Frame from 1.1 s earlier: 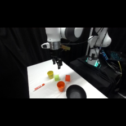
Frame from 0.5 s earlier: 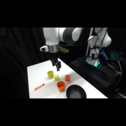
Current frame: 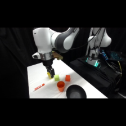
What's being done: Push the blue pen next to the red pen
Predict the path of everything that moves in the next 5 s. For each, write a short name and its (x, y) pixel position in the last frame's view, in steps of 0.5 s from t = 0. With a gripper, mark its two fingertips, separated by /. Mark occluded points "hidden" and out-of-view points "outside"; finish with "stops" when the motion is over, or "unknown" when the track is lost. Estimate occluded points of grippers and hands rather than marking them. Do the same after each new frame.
gripper: (48, 71)/(52, 77) (42, 78)/(46, 85) (39, 86)/(43, 95) (38, 93)/(42, 103) (40, 102)/(45, 113) (43, 106)/(48, 118) (45, 106)/(49, 117) (40, 98)/(43, 107) (39, 91)/(40, 100) (37, 90)/(38, 98) (36, 93)/(36, 103)

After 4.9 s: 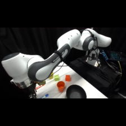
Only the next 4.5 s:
blue pen: (42, 98) (42, 98) hidden hidden hidden (40, 95) (39, 90) (39, 88) stops
gripper: (35, 92)/(36, 102) (40, 99)/(42, 112) (44, 102)/(47, 114) (45, 101)/(48, 112) (44, 100)/(46, 111) (42, 96)/(43, 105) (40, 90)/(40, 98) (38, 87)/(38, 95) (39, 80)/(40, 88) (48, 74)/(50, 82)

